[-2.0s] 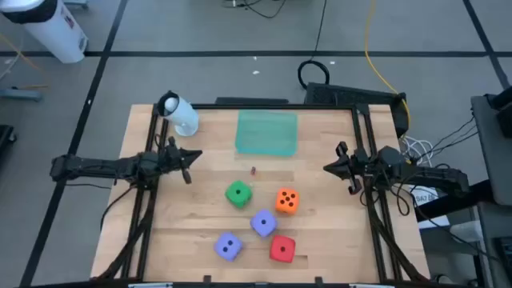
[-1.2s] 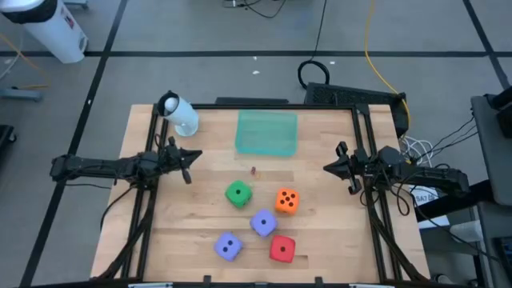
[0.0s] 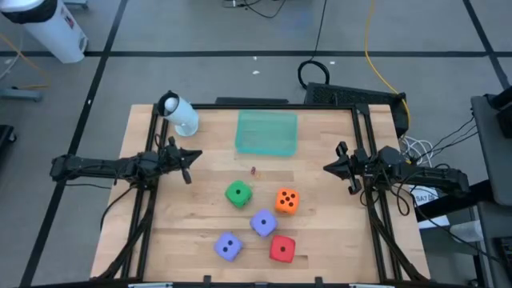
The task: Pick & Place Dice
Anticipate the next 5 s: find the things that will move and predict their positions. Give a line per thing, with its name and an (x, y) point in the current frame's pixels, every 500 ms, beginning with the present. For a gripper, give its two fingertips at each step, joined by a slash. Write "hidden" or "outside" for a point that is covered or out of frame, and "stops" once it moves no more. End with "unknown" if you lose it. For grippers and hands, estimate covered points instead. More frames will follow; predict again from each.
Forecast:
robot's left gripper: (203, 152)/(203, 153) (203, 152)/(203, 153) (203, 152)/(203, 153) (203, 152)/(203, 153) (202, 147)/(202, 148) (200, 144)/(200, 145) stops
robot's right gripper: (321, 171)/(321, 171) (321, 171)/(321, 171) (321, 171)/(321, 171) (321, 171)/(321, 171) (321, 171)/(321, 171) (321, 162)/(321, 162) (313, 147)/(313, 147) (295, 166)/(296, 158) (286, 201)/(288, 179) (287, 206)/(290, 184) (288, 205)/(292, 184)

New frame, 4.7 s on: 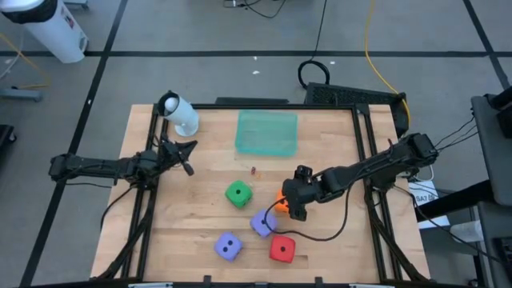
orange die: (286, 201) (285, 200) (284, 200) (284, 199) (284, 199) (283, 206) (287, 214) (295, 222) (298, 224) (295, 220) (292, 213)
robot's right gripper: (286, 205)/(290, 184) (287, 206)/(291, 185) (285, 203)/(289, 182) (280, 204)/(287, 185) (282, 207)/(290, 189) (280, 211)/(286, 192) (283, 210)/(288, 190) (294, 203)/(301, 182) (306, 217)/(306, 194) (301, 225)/(299, 202) (300, 205)/(301, 183)

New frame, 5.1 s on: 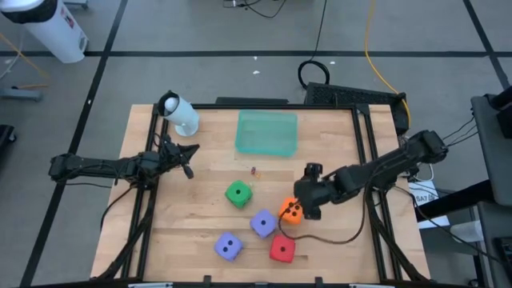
orange die: (291, 211) (291, 212) (291, 212) (287, 215) (283, 211) (282, 206) (281, 205) (281, 192) (284, 180) (285, 177) (285, 176)
robot's right gripper: (300, 205)/(301, 182) (295, 211)/(283, 191) (301, 216)/(284, 200) (298, 220)/(281, 205) (286, 214)/(278, 195) (286, 210)/(282, 190) (283, 206)/(282, 190) (282, 193)/(284, 177) (278, 180)/(281, 168) (282, 166)/(286, 158) (280, 166)/(281, 164)

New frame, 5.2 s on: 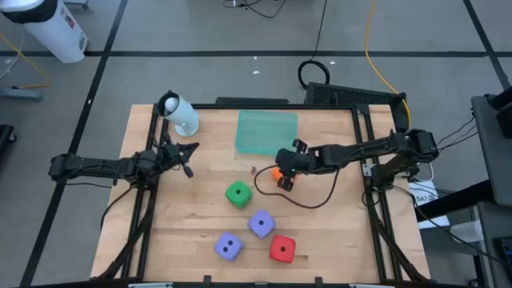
orange die: (285, 175) (285, 174) (285, 174) (285, 174) (285, 174) (282, 175) (276, 176) (280, 179) (285, 182) (290, 186) (290, 186)
robot's right gripper: (277, 165)/(278, 162) (278, 171)/(283, 156) (281, 182)/(282, 163) (287, 183)/(281, 165) (290, 178)/(280, 162) (289, 182)/(278, 168) (286, 186)/(279, 172) (283, 184)/(278, 171) (284, 181)/(280, 168) (286, 187)/(281, 171) (292, 192)/(289, 171)

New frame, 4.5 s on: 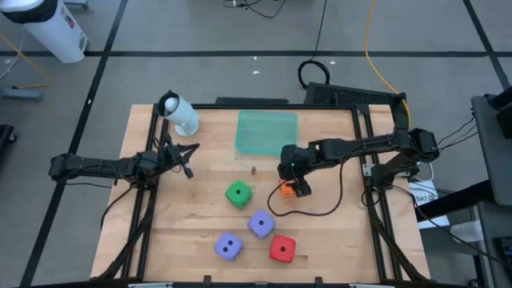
robot's right gripper: (286, 187)/(281, 171) (292, 192)/(289, 171) (292, 189)/(291, 169) (290, 190)/(290, 170) (290, 193)/(290, 173) (286, 197)/(284, 175) stops

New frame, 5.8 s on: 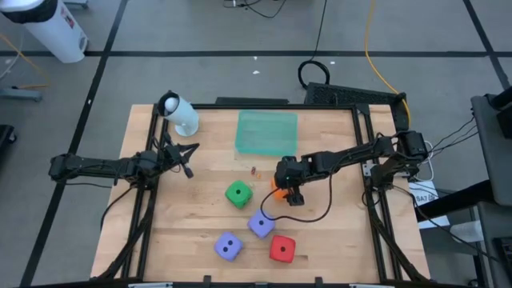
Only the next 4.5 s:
orange die: (282, 190) (275, 152) (279, 134) (280, 129) (280, 131) (281, 131) (283, 131) (283, 131) (282, 130) (277, 129)
robot's left gripper: (200, 144)/(200, 145) (200, 144)/(200, 145) (200, 144)/(200, 145) (199, 143)/(200, 144) (200, 143)/(200, 144) (200, 143)/(200, 144) (199, 140)/(199, 142) (218, 132)/(218, 134) (253, 116)/(254, 116) (272, 121)/(273, 121)
robot's right gripper: (282, 197)/(280, 177) (275, 160)/(276, 139) (276, 133)/(279, 114) (276, 136)/(279, 119) (275, 137)/(279, 120) (276, 136)/(279, 119) (278, 136)/(283, 119) (278, 135)/(280, 118) (277, 136)/(279, 118) (272, 135)/(274, 117)

